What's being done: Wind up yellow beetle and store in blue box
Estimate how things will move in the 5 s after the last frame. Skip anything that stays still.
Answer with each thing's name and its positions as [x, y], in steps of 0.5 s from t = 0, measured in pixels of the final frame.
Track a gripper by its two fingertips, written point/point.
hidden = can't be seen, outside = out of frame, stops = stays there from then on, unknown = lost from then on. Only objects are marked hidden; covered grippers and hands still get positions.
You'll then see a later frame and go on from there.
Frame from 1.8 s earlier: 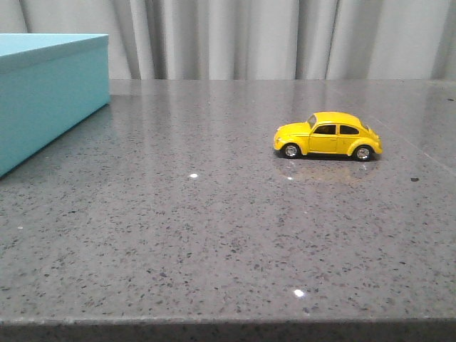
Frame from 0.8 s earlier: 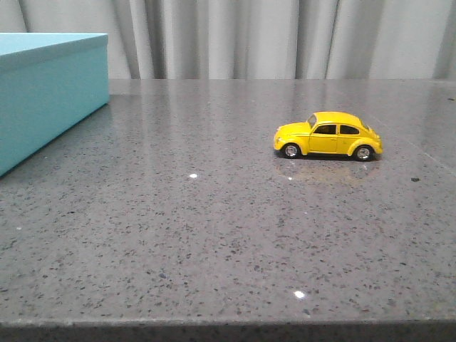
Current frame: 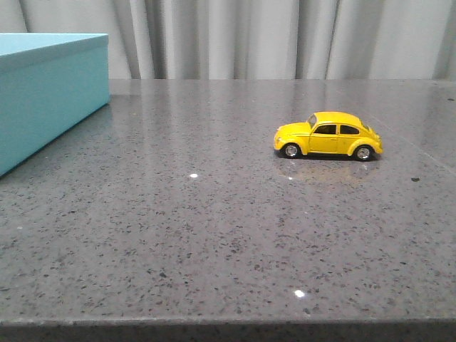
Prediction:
yellow toy beetle car: [328, 136] [328, 136] [328, 136] [328, 136] [328, 136] [328, 136] [330, 136] [374, 138] [399, 138] [333, 135] [122, 129]
robot's right gripper: outside outside outside [312, 30]/[367, 44] [295, 88]/[344, 97] [294, 99]/[342, 108] [293, 114]/[341, 122] [341, 120]/[391, 121] [365, 117]/[415, 115] outside outside

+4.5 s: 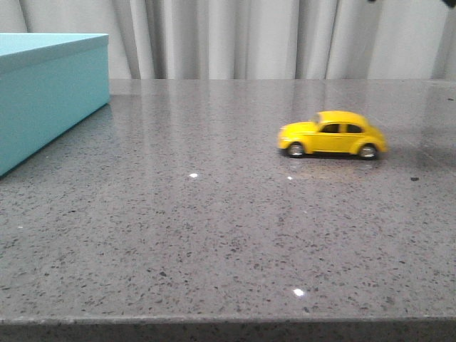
yellow toy beetle car: [333, 135] [122, 129] [110, 128] [105, 128] [105, 128] [105, 128] [104, 129] [116, 80] hidden hidden hidden
robot's left gripper: outside outside outside outside [119, 43]/[120, 71] [127, 100]/[126, 129] [126, 119]/[125, 137] [133, 89]/[135, 104] outside outside outside

